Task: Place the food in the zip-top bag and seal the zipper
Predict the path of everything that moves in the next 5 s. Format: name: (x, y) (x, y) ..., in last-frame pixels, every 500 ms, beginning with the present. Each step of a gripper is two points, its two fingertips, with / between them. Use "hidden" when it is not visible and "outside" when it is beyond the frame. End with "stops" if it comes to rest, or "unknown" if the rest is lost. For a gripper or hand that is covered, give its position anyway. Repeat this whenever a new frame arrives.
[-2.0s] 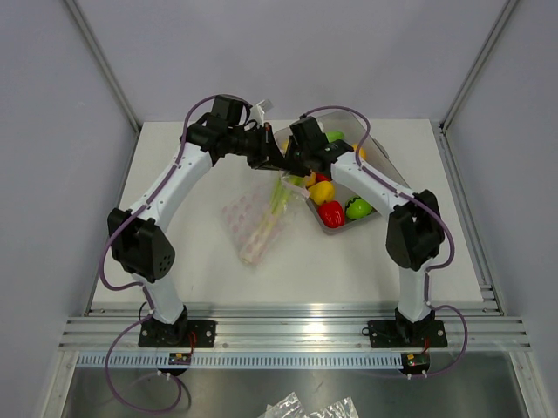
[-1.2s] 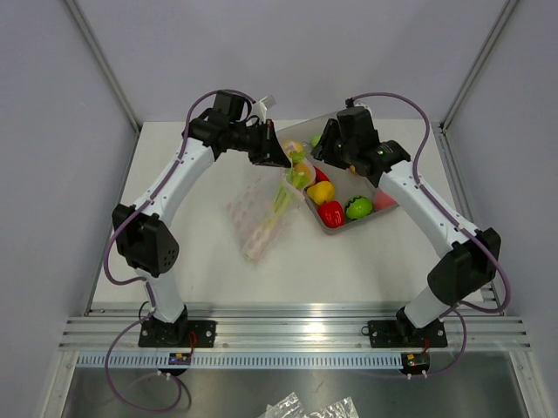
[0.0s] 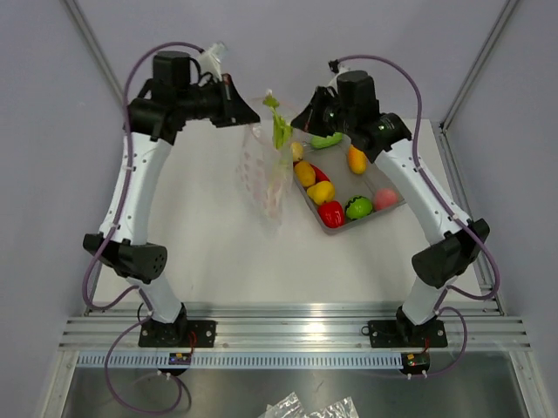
clear zip-top bag with pink dots: (267, 157) (262, 167) (259, 172) (256, 177) (255, 186) (254, 194) (257, 197) (252, 199) (247, 199) stops
green celery stalk: (277, 152) (266, 164) (264, 177) (264, 188) (265, 192) (265, 198) (266, 201) (263, 202) stops
robot's left gripper: (260, 119)/(260, 119) (257, 146)/(257, 146) (251, 142)/(251, 142) (234, 152)/(234, 152) (264, 172)/(264, 172) (268, 160)/(268, 160) (271, 163)/(271, 163) (275, 166)/(275, 166) (277, 168)/(277, 168) (278, 168)/(278, 168) (280, 172)/(280, 172)
robot's right gripper: (292, 125)/(292, 125) (268, 150)/(268, 150) (274, 145)/(274, 145) (291, 156)/(291, 156) (284, 175)/(290, 176) (292, 162)/(303, 163) (285, 171)/(294, 171) (283, 188)/(295, 187) (287, 189)/(297, 188) (290, 189)/(305, 188) (288, 188)/(288, 188)

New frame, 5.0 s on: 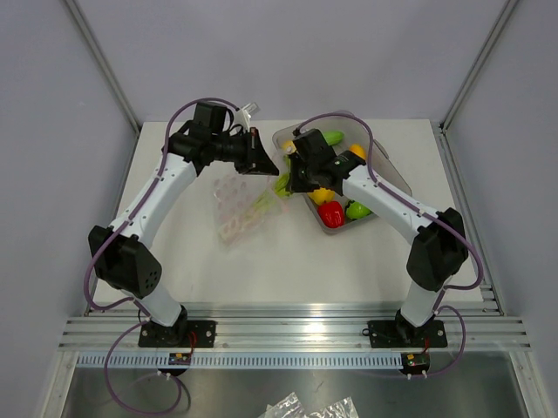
clear zip-top bag with pink dots: (248, 202) (252, 203) (255, 203) (255, 210) (263, 216) stops
green celery stalk: (259, 205) (259, 200) (257, 196) (255, 203) (266, 214) (269, 218) (264, 217) (263, 218) (262, 217) (263, 217) (266, 220)
robot's left gripper: (279, 172)/(279, 172) (284, 177)/(284, 177) (281, 179)/(281, 179) (282, 177)/(282, 177) (286, 172)/(286, 172) (288, 170)/(288, 170) (288, 171)/(288, 171) (294, 177)/(294, 177) (296, 180)/(296, 180) (293, 180)/(293, 180) (287, 179)/(287, 179)
robot's right gripper: (289, 189)/(289, 189) (280, 175)/(280, 175) (275, 172)/(275, 172) (275, 173)/(282, 175) (280, 186)/(294, 189) (282, 194)/(301, 197) (280, 193)/(300, 199) (277, 196)/(290, 200) (279, 196)/(281, 197) stops

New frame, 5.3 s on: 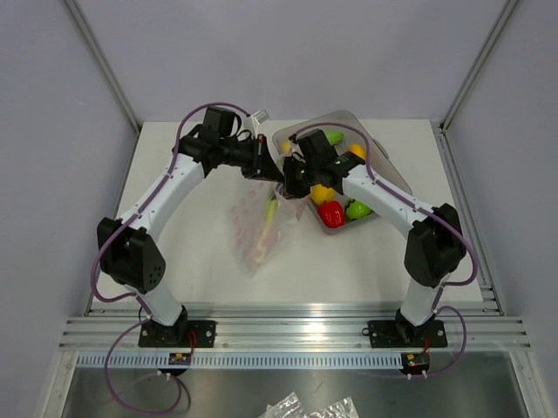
clear zip-top bag with pink dots: (265, 219) (259, 230) (286, 222) (275, 221) (274, 213) (277, 208) (277, 208) (277, 209) (275, 213) (276, 212) (280, 205)
green celery stalk: (268, 223) (268, 230) (291, 226) (278, 221) (278, 216) (281, 211) (281, 211) (280, 211) (279, 215) (280, 213) (284, 209)
yellow bell pepper: (321, 192) (321, 192) (321, 192) (321, 192) (321, 192) (321, 192) (321, 192) (325, 188) (337, 160) (315, 156) (311, 172)
robot's left gripper: (285, 179)/(285, 179) (286, 184)/(286, 184) (288, 180)/(288, 180) (287, 179)/(287, 179) (286, 176)/(286, 176) (291, 166)/(291, 166) stops
robot's right gripper: (273, 199)/(273, 199) (266, 210)/(283, 214) (289, 189)/(308, 192) (303, 163)/(322, 167) (336, 179)/(357, 184) (331, 183)/(353, 188) (314, 187)/(335, 193) (315, 190)/(332, 196) (334, 156)/(354, 161) (305, 147)/(326, 150) (297, 179)/(317, 181)

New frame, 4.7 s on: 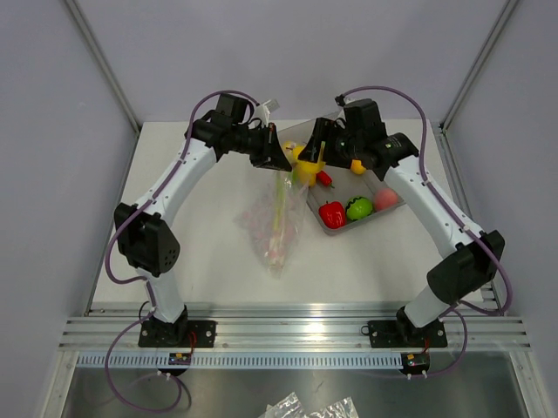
clear zip-top bag with pink dots: (276, 212) (282, 202) (282, 203) (279, 206) (276, 207) (275, 207) stops
yellow bell pepper: (309, 159) (312, 179) (291, 201) (276, 216) (272, 225) (271, 226) stops
orange-yellow mango: (357, 159) (357, 159) (357, 159) (357, 159) (357, 159) (357, 159) (356, 160) (353, 149) (334, 144) (308, 168) (287, 204)
robot's left gripper: (292, 168)/(292, 168) (299, 160)/(299, 160) (305, 165)/(305, 165) (305, 167)/(305, 167) (297, 172)/(297, 172) stops
robot's right gripper: (301, 157)/(321, 161) (301, 186)/(321, 185) (301, 179)/(327, 178) (319, 171)/(343, 173) (345, 160)/(370, 165) (348, 162)/(370, 163) (352, 162)/(362, 163) (355, 159)/(367, 161) (327, 147)/(340, 148) (303, 183)/(315, 184) (298, 184)/(321, 184)

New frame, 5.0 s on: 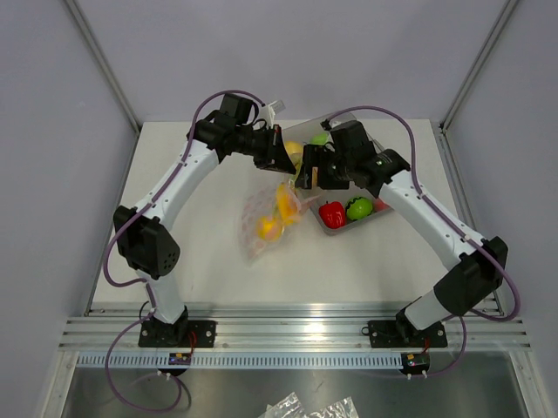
orange-yellow mango: (287, 204) (285, 205) (283, 206) (282, 206) (282, 206) (281, 207) (278, 212) stops
small green toy watermelon: (358, 208) (358, 208) (357, 209) (360, 201) (357, 181) (317, 162) (299, 185) stops
red bell pepper: (332, 214) (332, 214) (332, 214) (332, 214) (332, 214) (332, 214) (332, 214) (332, 214) (336, 213) (341, 212) (345, 158)
robot's right gripper: (297, 184)/(320, 185) (349, 172)/(374, 177) (344, 201)/(371, 205) (346, 204)/(370, 209) (356, 162)/(383, 168) (308, 155)/(335, 156) (297, 169)/(327, 167) (341, 182)/(371, 186) (321, 212)/(348, 213) (327, 211)/(349, 212) (336, 154)/(361, 156)

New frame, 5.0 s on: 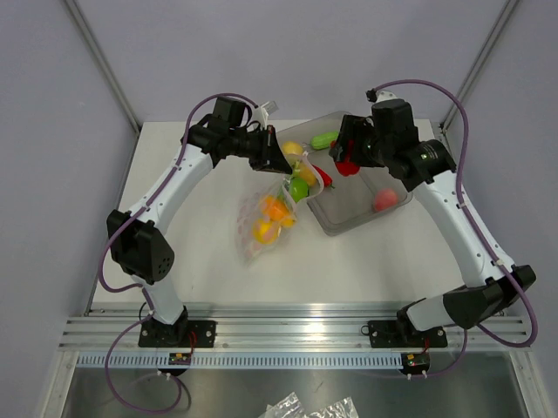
clear zip-top bag with pink dots: (273, 211) (269, 212) (272, 210) (275, 208) (276, 201) (280, 171) (273, 170) (266, 169) (249, 164) (249, 175) (248, 186)
green celery stalk: (276, 207) (272, 206) (274, 204) (276, 203) (277, 197) (280, 170) (272, 168) (267, 167) (254, 161) (255, 173) (255, 183)
yellow bell pepper: (266, 231) (263, 232) (264, 230) (265, 229) (268, 223) (273, 201) (260, 204) (250, 198) (229, 187) (234, 204) (232, 210)
orange-yellow mango: (278, 211) (273, 212) (275, 211) (277, 210) (278, 205) (280, 185) (266, 187) (257, 182) (238, 172) (239, 184) (238, 190)
small green toy watermelon: (297, 189) (284, 197) (287, 193) (289, 190) (289, 183) (282, 155) (274, 158) (270, 158) (257, 151) (255, 160) (255, 172)
red bell pepper: (345, 158) (305, 184) (305, 182) (305, 179) (301, 175) (285, 159) (278, 179) (270, 185) (253, 181) (254, 192) (254, 202)
robot's left gripper: (292, 171)/(292, 171) (291, 169)/(291, 169) (291, 169)/(291, 169) (292, 167)/(292, 167) (291, 166)/(291, 166) (257, 142)/(257, 142) (262, 145)/(262, 145) (263, 126)/(263, 126) (256, 172)/(256, 172) (239, 129)/(239, 129) (255, 160)/(255, 160)
robot's right gripper: (332, 152)/(357, 155) (289, 183)/(314, 183) (300, 172)/(326, 172) (322, 178)/(338, 181) (315, 185)/(315, 185) (301, 155)/(301, 155) (292, 155)/(292, 155) (283, 158)/(283, 158) (284, 177)/(284, 177) (287, 158)/(287, 158) (290, 192)/(291, 192)

